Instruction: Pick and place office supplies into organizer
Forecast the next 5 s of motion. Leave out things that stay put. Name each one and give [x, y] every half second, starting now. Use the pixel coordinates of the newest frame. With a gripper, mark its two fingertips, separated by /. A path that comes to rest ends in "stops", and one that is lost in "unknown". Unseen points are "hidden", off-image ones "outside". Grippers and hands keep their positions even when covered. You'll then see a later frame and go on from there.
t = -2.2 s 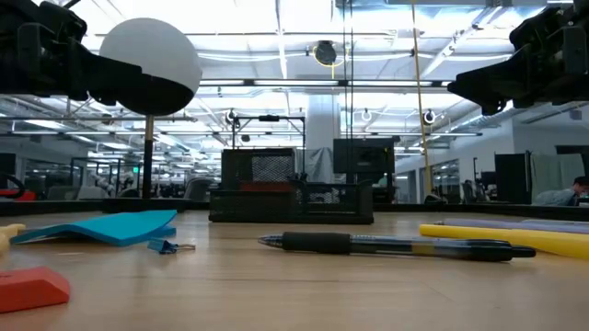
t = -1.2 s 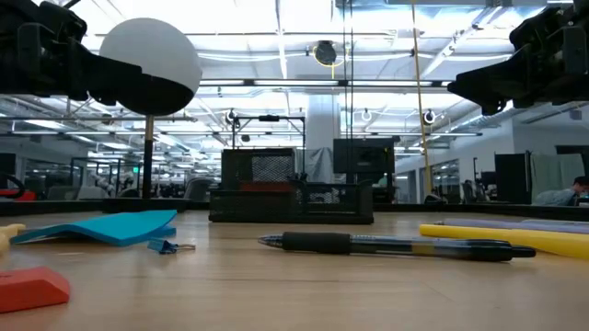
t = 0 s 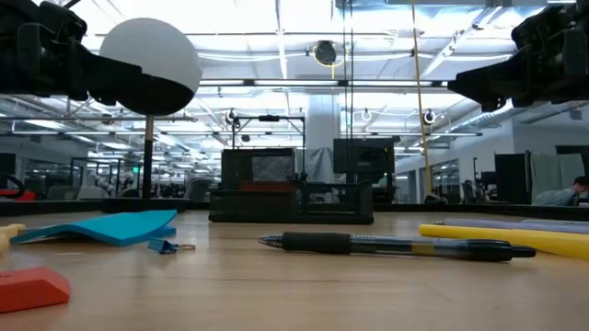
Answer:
robot's left gripper: [151, 79]/[141, 72] [151, 79]/[141, 72] [151, 79]/[141, 72] [151, 79]/[141, 72] [151, 79]/[141, 72] [151, 79]/[141, 72] [151, 79]/[141, 72] [151, 69]/[141, 61] [142, 21]/[130, 4] outside outside
robot's right gripper: [458, 90]/[449, 96] [457, 61]/[449, 69] [455, 68]/[447, 81] [458, 40]/[449, 57] [458, 11]/[447, 29] outside/[427, 17] outside outside/[413, 8] [406, 16]/[405, 28] [400, 6]/[400, 17] [427, 18]/[425, 29]

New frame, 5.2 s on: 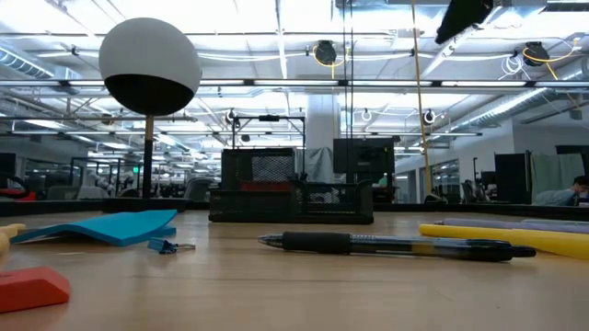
robot's right gripper: [439, 35]/[438, 44] [452, 77]/[451, 82] [469, 79]/[466, 87] [498, 98]/[494, 106] [505, 141]/[504, 146] [476, 145]/[477, 151] [484, 160]/[488, 165] [476, 178]/[479, 180] [474, 202]/[475, 202] [481, 211]/[484, 211] [469, 227]/[475, 227]

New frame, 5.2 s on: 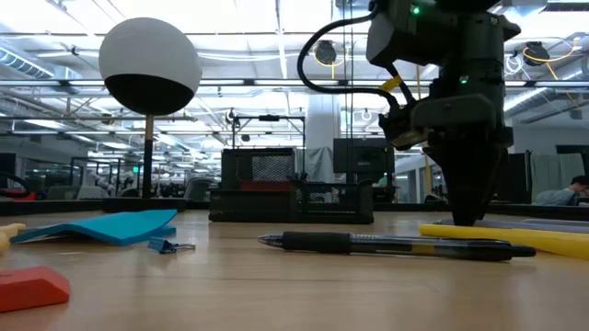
light purple pen: [517, 226] [517, 226] [517, 226] [517, 226] [516, 226] [502, 214] [442, 151] [353, 95] [321, 73] [318, 56] [314, 38]
robot's left gripper: outside outside outside outside outside outside outside outside outside outside [235, 28]/[239, 19]
robot's right gripper: [484, 240]/[489, 238] [480, 228]/[485, 227] [486, 228]/[489, 226] [483, 227]/[483, 227] [478, 227]/[478, 227] [465, 213]/[465, 214] [395, 130]/[395, 132] [318, 64]/[319, 66] [304, 48]/[305, 50] [302, 15]/[302, 17] [300, 9]/[300, 11]

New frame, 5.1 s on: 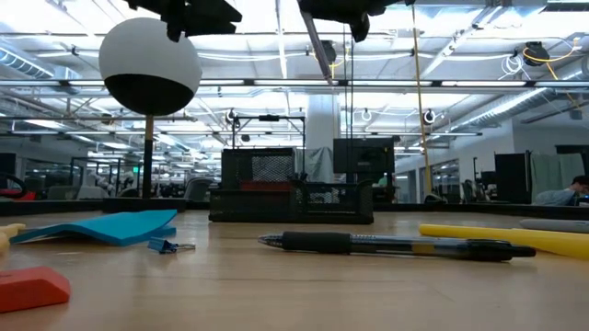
light purple pen: [313, 35] [306, 20] [305, 14] [305, 11] [305, 9] [303, 6] [296, 5] stops
robot's left gripper: [234, 29]/[240, 19] [243, 42]/[246, 29] [254, 30]/[252, 14] [281, 40]/[282, 20] [295, 39]/[294, 16] [307, 36]/[308, 12] [307, 34]/[308, 10] [307, 34]/[308, 13] [307, 25]/[307, 22] stops
robot's right gripper: [300, 8]/[300, 10] outside outside outside outside outside outside outside outside outside outside

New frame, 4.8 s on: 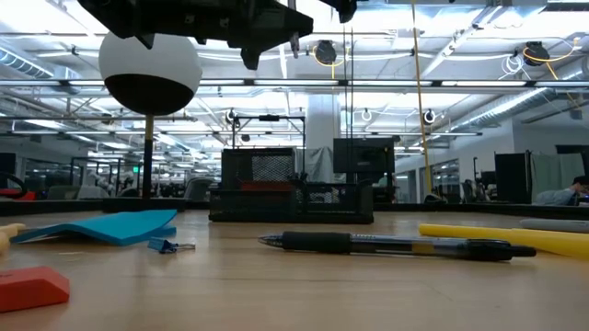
light purple pen: [292, 6] [292, 6] [291, 6] [287, 4] [279, 8] [272, 11] [267, 10] stops
robot's left gripper: [307, 27]/[307, 24] [307, 26]/[307, 23] [307, 29]/[307, 24] [307, 22]/[307, 16] [299, 5]/outside [288, 37]/[288, 30] [284, 20]/[283, 11] [285, 13]/[284, 4] [286, 14]/[285, 5] [286, 14]/[285, 5] [289, 17]/[288, 8]
robot's right gripper: outside outside outside [328, 5]/outside [328, 20]/[324, 0] [311, 19]/outside [290, 22]/outside [282, 29]/[277, 4] [275, 21]/[273, 9] [275, 19]/[274, 13] [276, 22]/outside

